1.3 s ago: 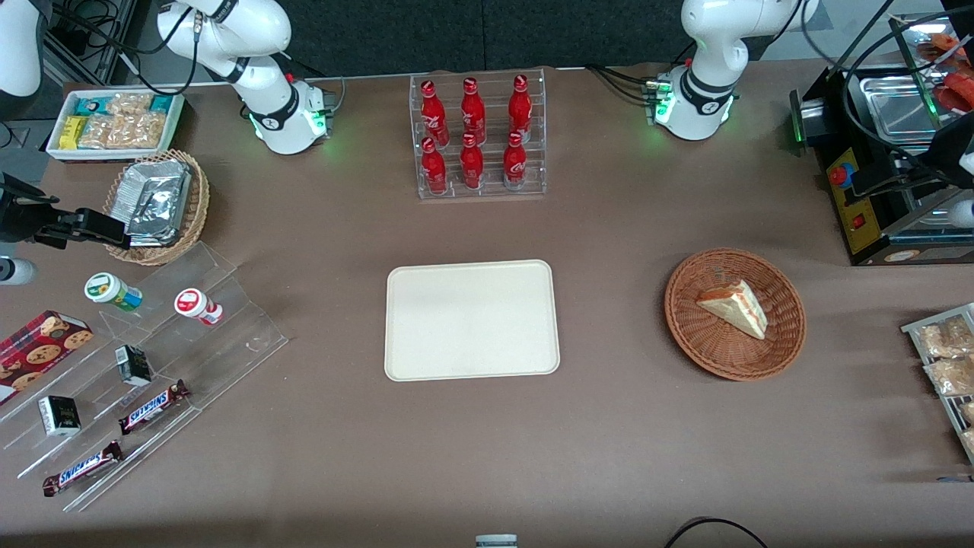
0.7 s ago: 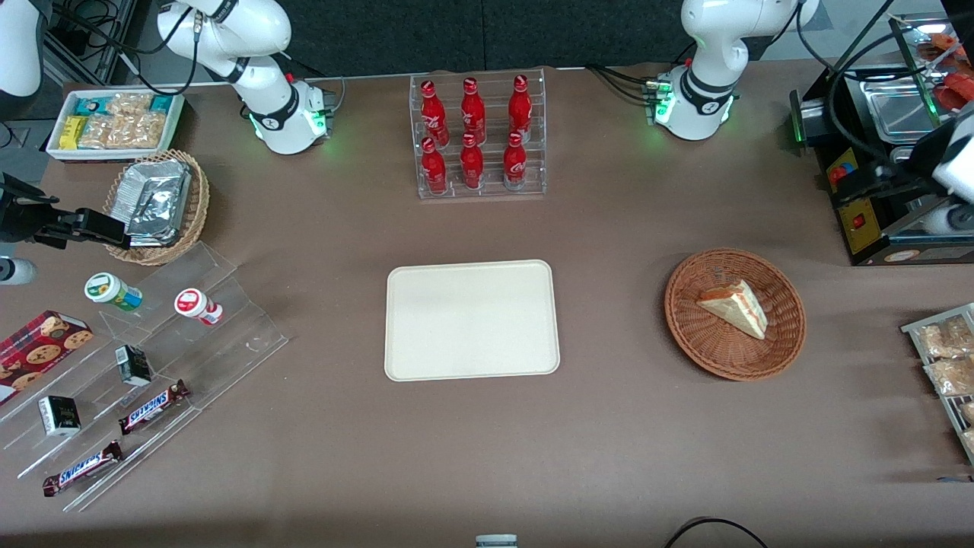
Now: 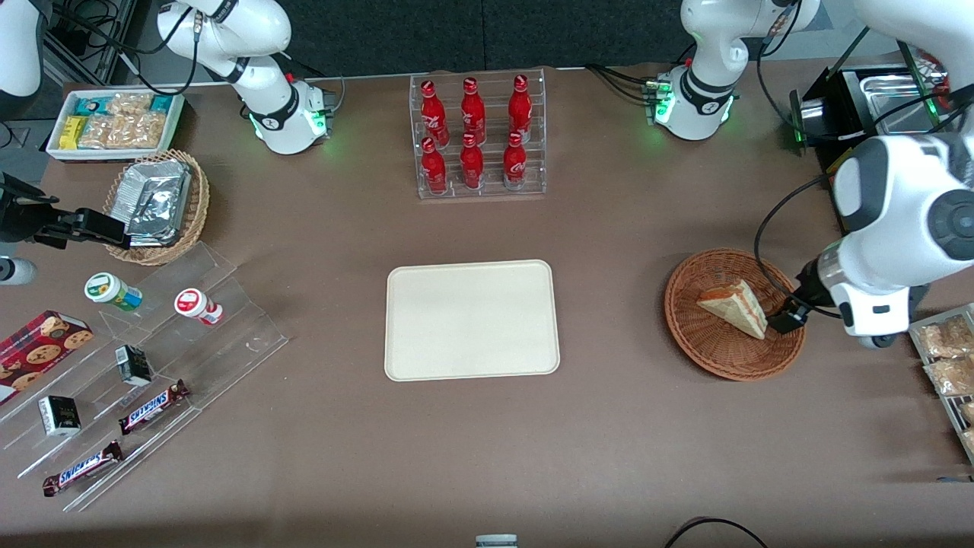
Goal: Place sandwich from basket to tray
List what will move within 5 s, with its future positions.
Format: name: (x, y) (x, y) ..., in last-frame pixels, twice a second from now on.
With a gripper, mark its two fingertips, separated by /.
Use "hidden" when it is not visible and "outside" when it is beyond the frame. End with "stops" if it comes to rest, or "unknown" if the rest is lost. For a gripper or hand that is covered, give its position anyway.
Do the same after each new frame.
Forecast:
triangular sandwich: (735, 307) (735, 307) (735, 307) (735, 307) (735, 310) (735, 312) (729, 307) (722, 302) (619, 304) (538, 319) (513, 328)
gripper: (773, 319)/(801, 281) (751, 326)/(767, 287) (737, 323)/(748, 285) (732, 321)/(744, 284) (731, 318)/(741, 288) (733, 307)/(735, 301) (741, 302)/(743, 298) (719, 299)/(721, 295) (600, 278)/(604, 275) (508, 303)/(512, 301) (496, 313)/(500, 311)

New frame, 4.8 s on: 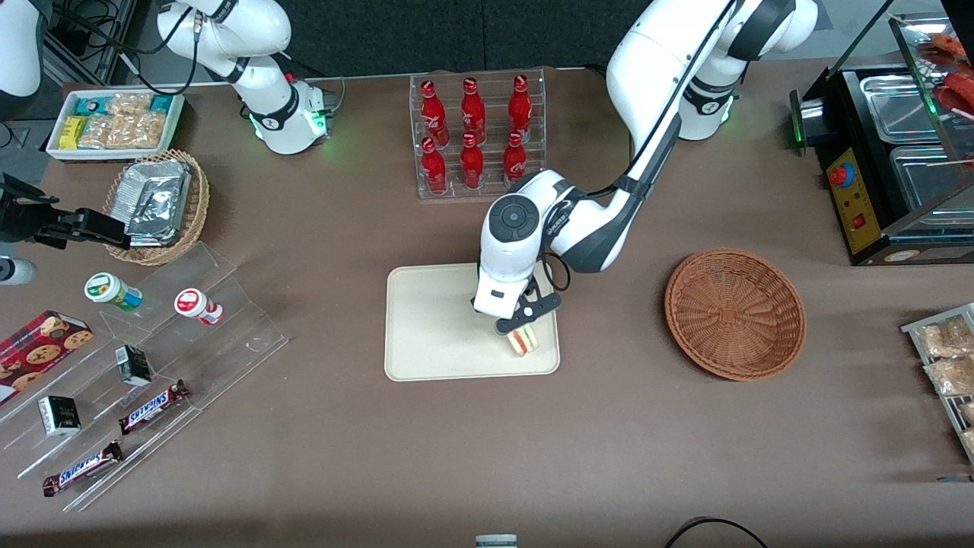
triangular sandwich: (517, 329) (503, 326) (488, 324) (483, 319) stops
gripper: (500, 310)/(503, 308) (488, 319)/(492, 317) (477, 312)/(481, 311) (472, 296)/(476, 295) (467, 296)/(484, 295) (464, 298)/(485, 297) (460, 303)/(482, 301) (461, 300)/(486, 298) (477, 294)/(523, 286) (591, 265)/(644, 248) (724, 227)/(783, 211)

